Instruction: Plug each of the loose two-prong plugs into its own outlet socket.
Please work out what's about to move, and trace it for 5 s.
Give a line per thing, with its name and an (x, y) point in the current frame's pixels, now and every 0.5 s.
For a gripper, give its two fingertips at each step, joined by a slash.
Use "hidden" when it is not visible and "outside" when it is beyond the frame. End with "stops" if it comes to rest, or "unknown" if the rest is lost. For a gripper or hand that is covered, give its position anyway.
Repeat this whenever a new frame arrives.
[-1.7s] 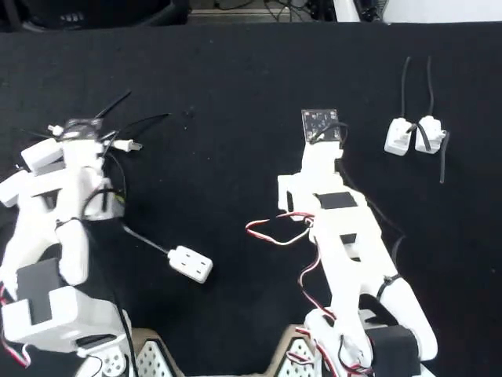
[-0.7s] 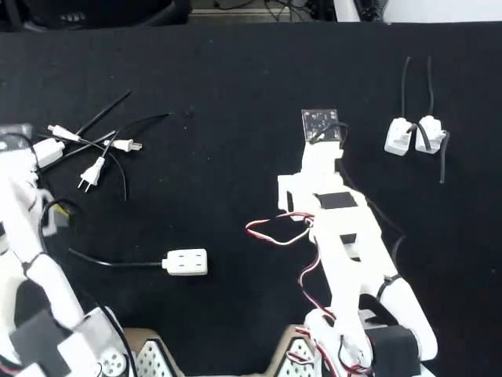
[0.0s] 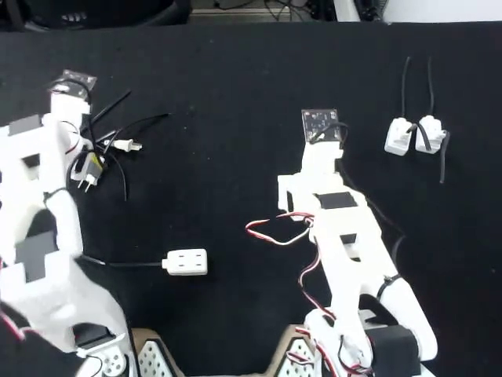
white two-prong plug with black cord: (101, 159) (87, 164) (73, 169) (60, 174) (87, 223) (98, 228) (104, 232) (104, 232) (104, 232) (124, 217) (146, 200)
left gripper: (103, 165)/(85, 161) (97, 160)/(84, 157) (91, 156)/(82, 153) (85, 152)/(80, 149) (136, 163)/(130, 160) (120, 182)/(104, 181) (107, 212)/(85, 213) (99, 239)/(81, 242) stops
right gripper: (307, 185)/(315, 184) (307, 185)/(315, 184) (307, 185)/(315, 184) (307, 185)/(315, 184) (321, 171)/(329, 170) (289, 181)/(299, 176) (240, 199)/(249, 188) (188, 220)/(195, 202) (175, 222)/(178, 211) (192, 212)/(195, 205) (213, 200)/(217, 194)

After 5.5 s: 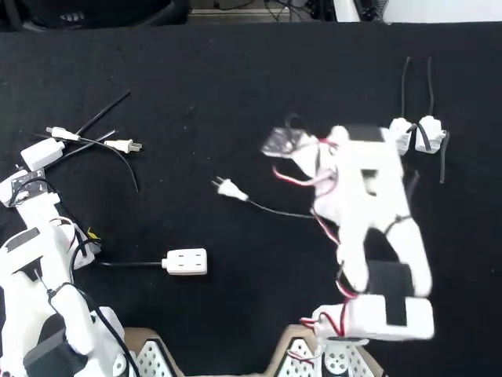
white two-prong plug with black cord: (244, 196) (249, 202) (249, 202) (249, 202) (248, 202) (251, 201) (246, 205) (229, 214) (212, 223) (201, 227) (198, 226)
left gripper: (98, 237)/(81, 243) (98, 237)/(81, 243) (98, 237)/(81, 243) (98, 237)/(81, 243) (98, 237)/(81, 243) (98, 237)/(81, 243) (108, 228)/(88, 233) (128, 210)/(103, 211) (148, 191)/(118, 189) (161, 181)/(127, 177) (165, 180)/(131, 177)
right gripper: (316, 219)/(319, 214) (296, 227)/(304, 208) (248, 208)/(261, 193) (233, 201)/(245, 188) (232, 200)/(243, 189) (235, 197)/(244, 188) (230, 199)/(239, 190) (214, 206)/(224, 198) (198, 213)/(208, 205) (188, 216)/(198, 208) (184, 214)/(194, 206)

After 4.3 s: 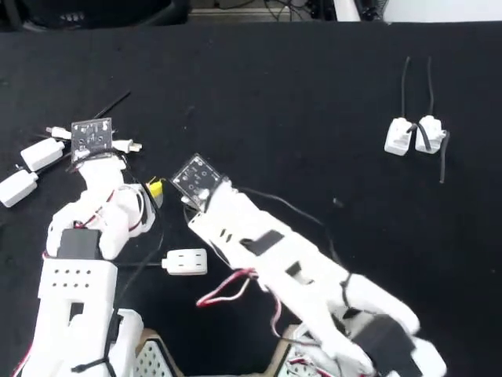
white two-prong plug with black cord: (203, 228) (200, 226) (196, 225) (193, 223) (192, 221) (195, 221) (207, 221) (215, 220) (217, 221) (219, 221) (224, 223)
left gripper: (159, 181)/(125, 177) (163, 180)/(129, 177) (167, 180)/(133, 177) (169, 180)/(135, 178) (168, 180)/(134, 178) (169, 184)/(136, 181) (170, 186)/(137, 183) (162, 186)/(129, 184) (148, 185)/(115, 186) (134, 184)/(101, 188) (128, 184)/(96, 188)
right gripper: (190, 217)/(200, 209) (186, 215)/(196, 207) (181, 213)/(192, 205) (178, 211)/(188, 203) (177, 209)/(188, 201) (182, 210)/(192, 202) (193, 213)/(203, 205) (200, 216)/(209, 207) (202, 217)/(212, 208) (204, 219)/(214, 209) (208, 220)/(219, 210)

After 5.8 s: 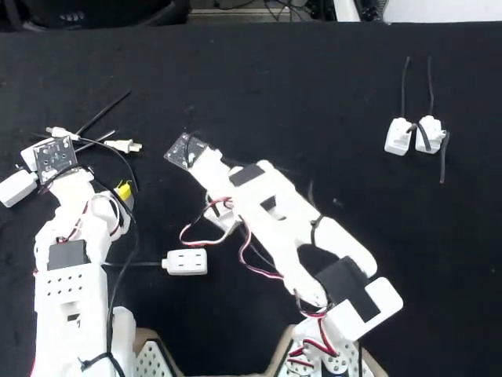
white two-prong plug with black cord: (233, 228) (232, 226) (229, 229) (228, 230) (233, 233) (238, 237) (239, 238) (239, 238) (237, 237) (239, 230) (227, 228)
left gripper: (128, 184)/(96, 188) (128, 184)/(96, 188) (128, 184)/(96, 188) (128, 184)/(96, 188) (128, 184)/(96, 188) (128, 184)/(96, 188) (128, 184)/(96, 188) (128, 184)/(96, 188) (128, 184)/(96, 188) (128, 184)/(96, 188) (138, 183)/(105, 186)
right gripper: (217, 224)/(228, 214) (216, 224)/(230, 211) (211, 228)/(225, 214) (210, 228)/(223, 215) (218, 232)/(228, 221) (223, 236)/(232, 225) (224, 236)/(233, 226) (223, 237)/(233, 226) (222, 236)/(231, 225) (224, 227)/(233, 218) (212, 222)/(222, 213)

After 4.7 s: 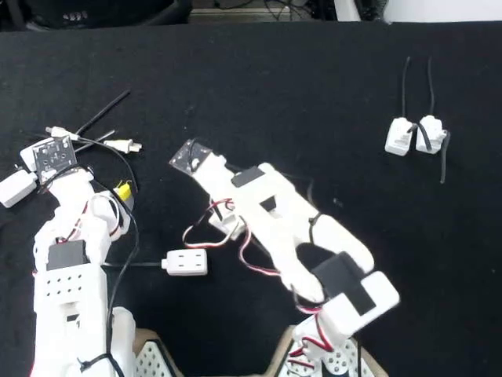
white two-prong plug with black cord: (239, 228) (219, 227) (198, 227) (184, 223) (182, 219) (185, 218) (189, 219) (192, 219) (205, 222) (225, 229) (231, 245)
left gripper: (128, 184)/(96, 188) (145, 182)/(111, 185) (161, 180)/(126, 181) (165, 178)/(128, 181) (163, 178)/(127, 181) (165, 181)/(128, 184) (169, 186)/(134, 188) (175, 191)/(141, 192) (169, 194)/(135, 196) (156, 195)/(120, 200) (133, 198)/(98, 207)
right gripper: (224, 224)/(234, 214) (204, 221)/(214, 212) (184, 217)/(194, 209) (172, 216)/(182, 206) (170, 213)/(180, 204) (173, 214)/(183, 204) (177, 215)/(187, 206) (180, 213)/(191, 205) (193, 218)/(203, 209) (211, 227)/(221, 218) (216, 245)/(225, 235)

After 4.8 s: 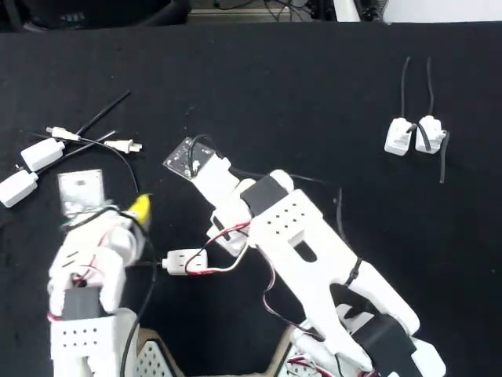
white outlet socket with black cord: (176, 262) (176, 262) (176, 262) (177, 247) (175, 238) stops
white two-prong plug with black cord: (237, 233) (222, 262) (213, 276) (217, 249) (223, 230) (216, 234) (211, 222) (202, 213) (196, 217) (192, 218) (191, 214)
left gripper: (147, 195)/(111, 202) (112, 202)/(78, 214) (98, 204)/(65, 218) (98, 204)/(65, 218) (98, 204)/(65, 218) (98, 204)/(65, 218) (99, 207)/(66, 219) (102, 215)/(70, 225) (101, 218)/(72, 226) stops
right gripper: (222, 232)/(231, 223) (207, 264)/(215, 253) (200, 279)/(207, 268) (204, 252)/(212, 241) (210, 233)/(218, 223) (203, 238)/(211, 227) (198, 227)/(207, 218) (191, 222)/(200, 214) (185, 227)/(195, 218) stops

